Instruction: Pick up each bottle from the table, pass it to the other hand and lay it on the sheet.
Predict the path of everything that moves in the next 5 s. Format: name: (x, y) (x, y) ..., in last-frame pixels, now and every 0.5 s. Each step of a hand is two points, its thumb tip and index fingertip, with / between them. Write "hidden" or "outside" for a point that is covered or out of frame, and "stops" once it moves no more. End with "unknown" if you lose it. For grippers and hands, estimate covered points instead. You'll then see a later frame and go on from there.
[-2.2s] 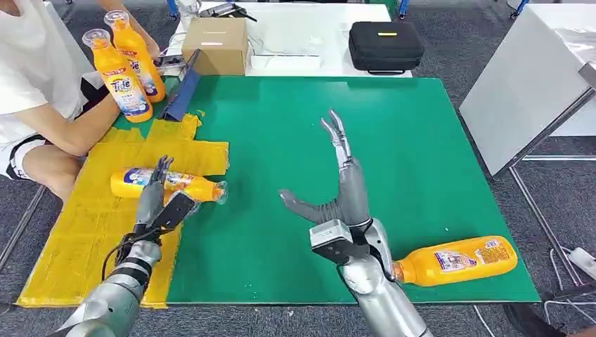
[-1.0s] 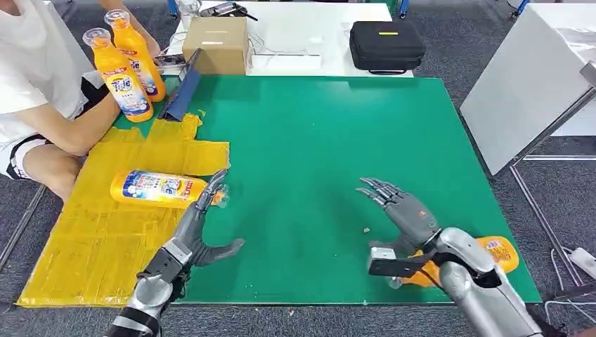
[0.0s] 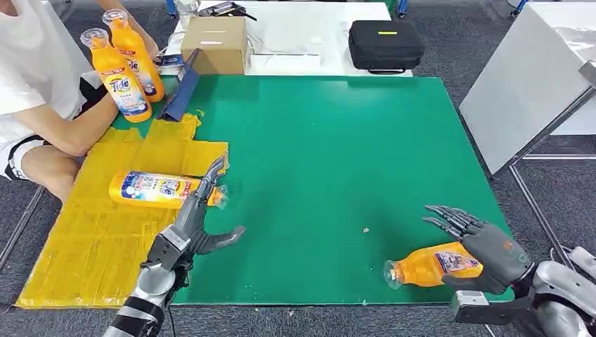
orange detergent bottle: (165, 189) (165, 189) (165, 189) (116, 166) (83, 108) (94, 47) (111, 49) stops
orange detergent bottle: (454, 262) (454, 262) (454, 262) (454, 262) (454, 262) (442, 242) (410, 195) (402, 166) (362, 152) (280, 164) (237, 183)
left robot hand: (245, 228)/(223, 157) (243, 227)/(222, 157) (243, 228)/(222, 157) (243, 229)/(222, 157) (242, 229)/(223, 157) (244, 229)/(224, 158) (250, 231)/(229, 161) (262, 228)/(242, 159) (270, 225)/(253, 157) (271, 221)/(255, 152) (262, 217)/(244, 145)
right robot hand: (443, 278)/(423, 219) (464, 294)/(444, 233) (470, 292)/(454, 234) (469, 288)/(451, 233) (468, 284)/(448, 232) (454, 264)/(442, 217) (419, 220)/(430, 180) (392, 192)/(421, 162) (345, 180)/(381, 153) (274, 199)/(299, 164) (242, 227)/(258, 181)
human hand on the left: outside outside (88, 89)/(91, 77) (80, 111)/(91, 126) (85, 106)/(102, 134) (100, 74)/(115, 90) (99, 73)/(108, 88) outside outside outside outside
human hand on the right: (157, 54)/(153, 65) (166, 56)/(163, 69) (162, 54)/(157, 66) (158, 53)/(153, 65) (157, 53)/(152, 65) (157, 53)/(153, 65) (157, 53)/(153, 65) (164, 50)/(160, 62) (168, 47)/(167, 60) (168, 48)/(174, 60) (169, 51)/(176, 61)

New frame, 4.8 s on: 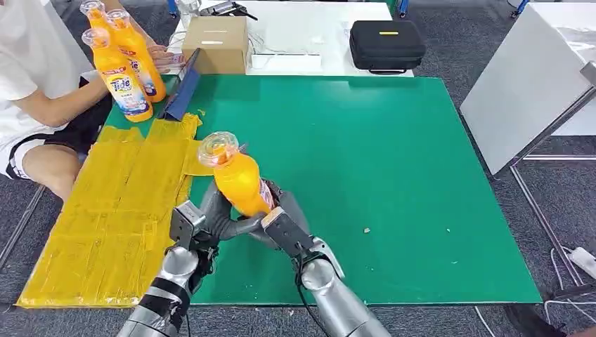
orange detergent bottle: (241, 182) (232, 184) (230, 184) (203, 172) (177, 164) (168, 167) (170, 177) (170, 185) (169, 188) stops
left robot hand: (264, 217)/(246, 145) (258, 217)/(240, 144) (255, 214)/(237, 162) (228, 195)/(194, 157) (195, 185)/(164, 148) (180, 190)/(164, 150) (181, 200)/(177, 162) (183, 214)/(179, 172) (186, 234)/(164, 181) (189, 253)/(148, 190) (193, 261)/(166, 196)
right robot hand: (246, 226)/(260, 181) (237, 229)/(255, 182) (236, 229)/(255, 182) (268, 222)/(296, 163) (299, 210)/(334, 147) (313, 204)/(351, 140) (318, 201)/(353, 137) (328, 210)/(364, 147) (347, 235)/(386, 174) (366, 260)/(408, 202) (359, 256)/(403, 201)
human hand on the right: (170, 52)/(181, 61) (166, 50)/(169, 61) (163, 52)/(167, 62) (164, 51)/(169, 62) (162, 52)/(165, 63) (160, 52)/(161, 63) stops

